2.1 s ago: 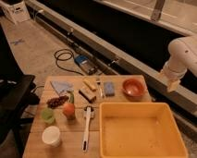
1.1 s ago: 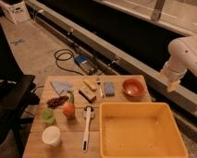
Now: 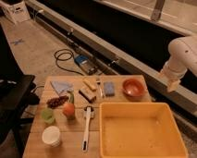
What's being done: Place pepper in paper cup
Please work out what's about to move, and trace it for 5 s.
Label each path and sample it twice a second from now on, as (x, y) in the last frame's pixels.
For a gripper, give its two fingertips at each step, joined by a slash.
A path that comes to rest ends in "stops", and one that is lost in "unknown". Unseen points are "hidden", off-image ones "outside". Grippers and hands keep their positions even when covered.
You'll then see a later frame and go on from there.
robot's right gripper: (170, 93)/(159, 78) (169, 87)/(156, 73) (150, 82)/(135, 71) (139, 84)/(122, 75) (139, 83)/(122, 74) (121, 76)/(104, 71) (102, 74)/(85, 72) (96, 75)/(79, 73) (92, 79)/(76, 79) (81, 89)/(65, 89) (75, 98)/(59, 99)

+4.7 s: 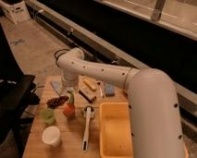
green pepper: (71, 97) (71, 97) (71, 97) (71, 97) (71, 97) (72, 97) (73, 97) (71, 93) (61, 91) (51, 90) (48, 93)
robot's right gripper: (77, 93)/(61, 94) (75, 98)/(59, 99) (75, 96)/(60, 98) (78, 97)/(63, 99) (79, 99)/(64, 100) (77, 100)/(66, 101) (73, 100)/(72, 101) (72, 95)/(70, 95) (64, 89)/(63, 89) (53, 94)/(52, 94) (51, 94)/(50, 95)

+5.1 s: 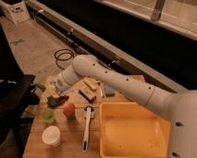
green pepper: (46, 94) (44, 105) (43, 112) (43, 117) (44, 121) (45, 124) (47, 126) (48, 128) (48, 130) (49, 134) (52, 134)
robot's right gripper: (49, 96)/(48, 96) (45, 106)/(44, 107) (45, 118)/(45, 119) (45, 119)/(44, 120) (45, 124)/(44, 125) (46, 126)/(46, 128) (48, 128)/(48, 129) (51, 126)/(46, 134) (53, 123)/(45, 140) (53, 123)/(45, 140) (52, 119)/(43, 136)

